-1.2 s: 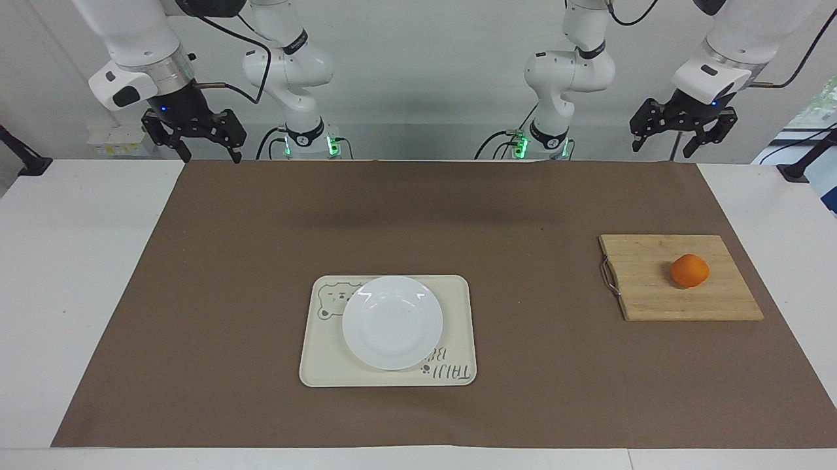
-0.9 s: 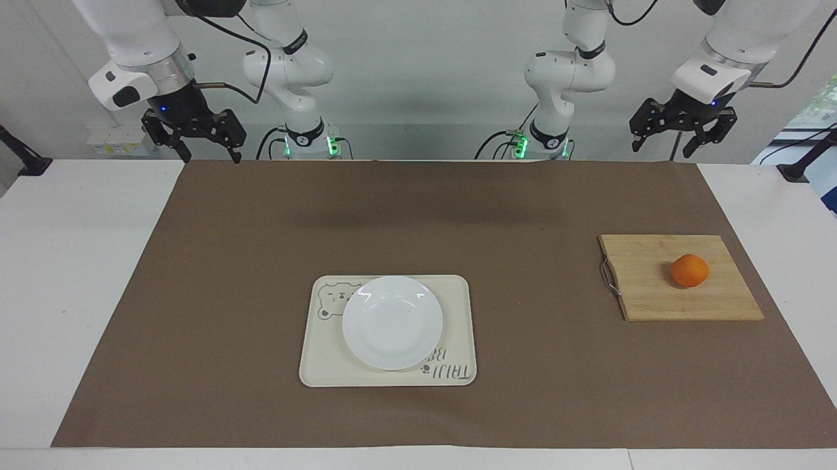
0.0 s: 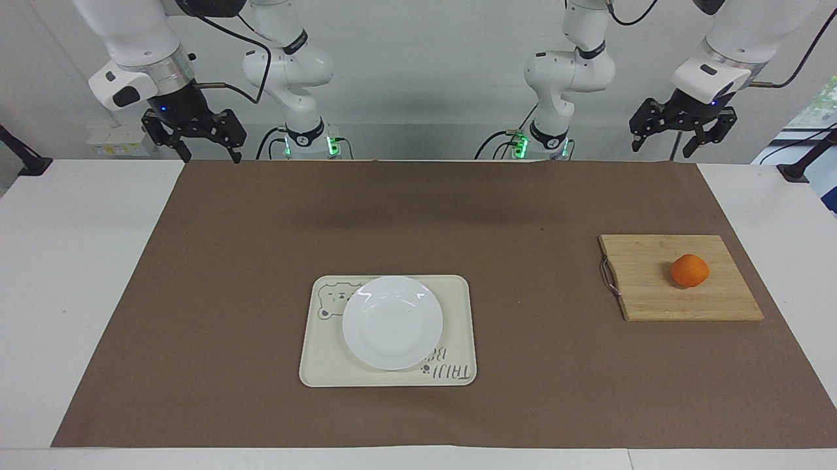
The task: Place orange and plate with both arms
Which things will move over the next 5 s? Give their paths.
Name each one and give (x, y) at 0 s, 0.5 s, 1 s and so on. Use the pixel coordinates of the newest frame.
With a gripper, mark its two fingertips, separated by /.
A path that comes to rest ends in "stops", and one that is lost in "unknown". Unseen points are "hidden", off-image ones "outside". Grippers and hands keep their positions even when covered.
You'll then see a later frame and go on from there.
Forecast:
robot's left gripper: (639, 148)/(687, 153) (644, 153)/(693, 158) (667, 170)/(717, 175) (673, 206)/(719, 211) (677, 236)/(718, 243) (678, 256)/(716, 264) (675, 266)/(712, 273) (678, 271)/(715, 276) (686, 271)/(723, 275) (686, 274)/(717, 278) (685, 277)/(719, 281)

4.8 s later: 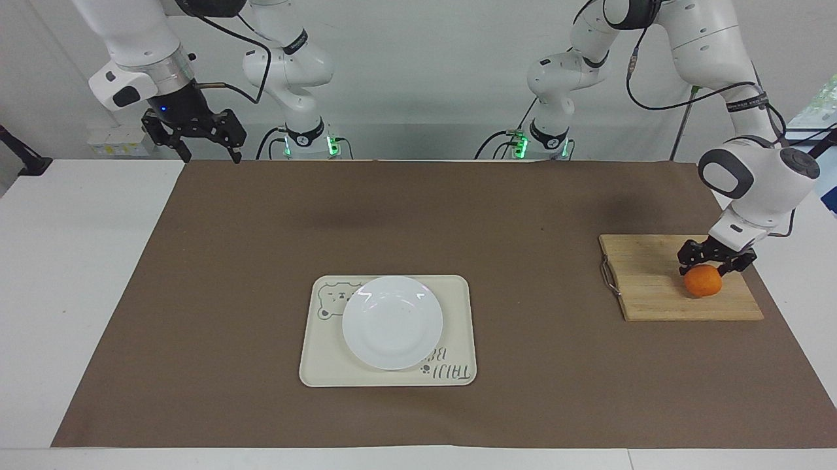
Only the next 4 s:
orange: (702, 279) (702, 279) (702, 280) (700, 281) (702, 281) (665, 289) (500, 284) (465, 283) (427, 295)
robot's left gripper: (686, 276)/(718, 280) (687, 285)/(726, 289) (683, 291)/(720, 295) (679, 286)/(716, 290) (684, 291)/(719, 296) (578, 303)/(613, 310) (474, 292)/(508, 298) (410, 299)/(444, 307) (406, 303)/(440, 310)

